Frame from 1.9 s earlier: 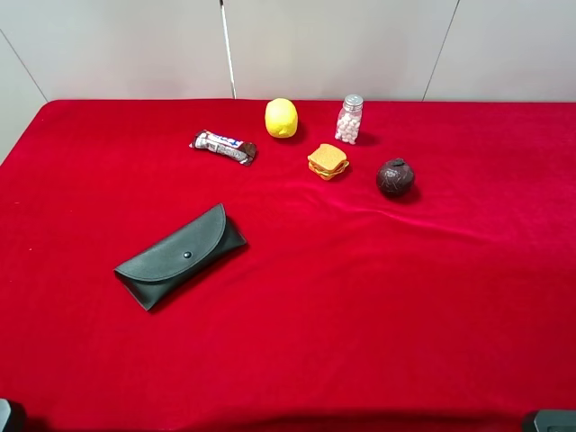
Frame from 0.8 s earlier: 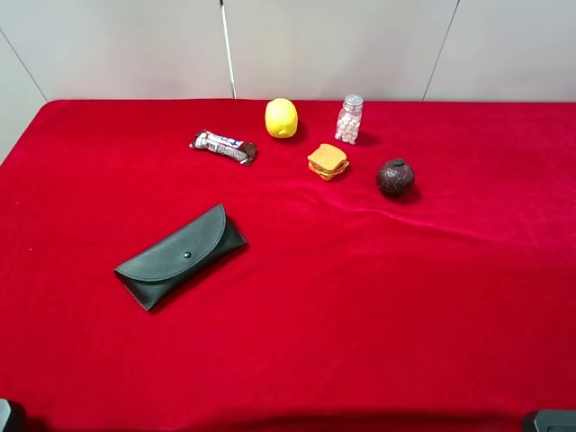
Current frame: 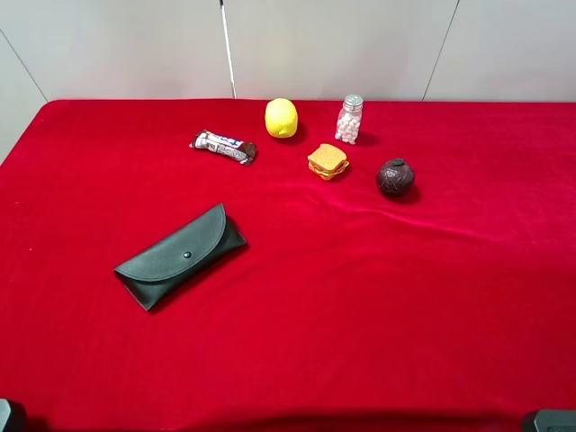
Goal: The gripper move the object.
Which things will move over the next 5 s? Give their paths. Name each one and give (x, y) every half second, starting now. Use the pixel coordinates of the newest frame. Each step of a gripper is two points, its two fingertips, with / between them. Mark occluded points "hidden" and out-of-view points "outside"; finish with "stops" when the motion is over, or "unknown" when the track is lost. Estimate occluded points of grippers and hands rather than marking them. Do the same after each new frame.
black robot gripper: outside outside outside (0, 52)/(53, 52) (42, 33)/(112, 38) (121, 22)/(197, 32) (179, 42)/(247, 55) (221, 72)/(281, 86) (239, 91)/(294, 105) (247, 100)/(299, 114) (254, 108)/(303, 122)

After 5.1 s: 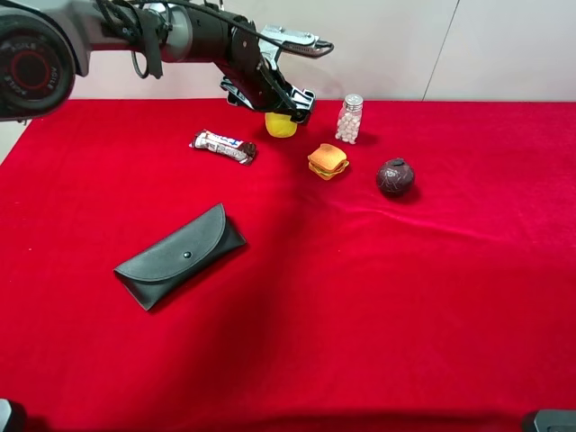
yellow lemon: (281, 118) (281, 118) (281, 118) (284, 119) (284, 120) (284, 121) (280, 114) (275, 107) (279, 108) (332, 148) (347, 183)
black robot gripper: (256, 110)/(303, 123) (257, 112)/(304, 126) (260, 112)/(306, 126) (267, 114)/(300, 124) (268, 115)/(300, 125) (268, 115)/(301, 125) (263, 107)/(298, 120) (258, 99)/(296, 114) (262, 98)/(303, 117) (311, 137)/(357, 161) (326, 173)/(372, 197)

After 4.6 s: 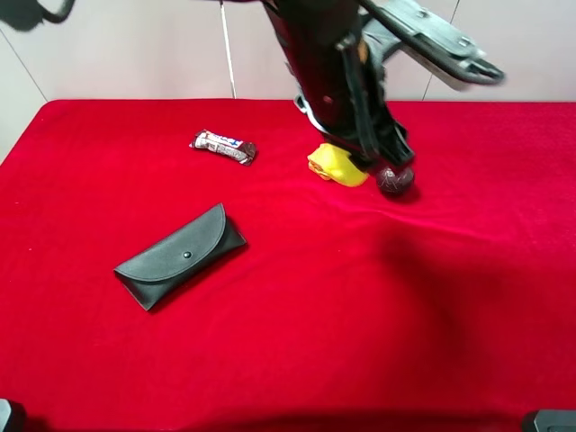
yellow lemon: (347, 159) (347, 192) (348, 225) (349, 258) (351, 260) (342, 266) (331, 272) (327, 274) (325, 275) stops
black robot gripper: (325, 149)/(373, 173) (326, 183)/(372, 207) (327, 218)/(371, 240) (328, 252)/(370, 274) (329, 254)/(372, 276) (320, 259)/(363, 281) (310, 264)/(353, 287) (305, 266)/(349, 289) (304, 266)/(348, 290) (296, 263)/(354, 295) (286, 236)/(357, 276)

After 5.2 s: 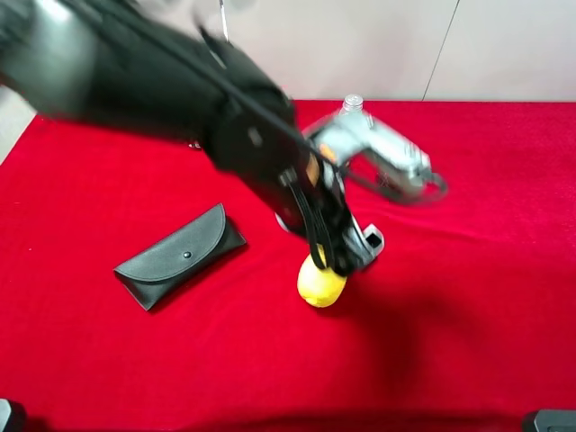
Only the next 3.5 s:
black robot gripper: (283, 224)/(356, 266) (185, 132)/(284, 181) (48, 215)/(155, 257) (27, 252)/(89, 284) (7, 289)/(23, 312) outside outside outside

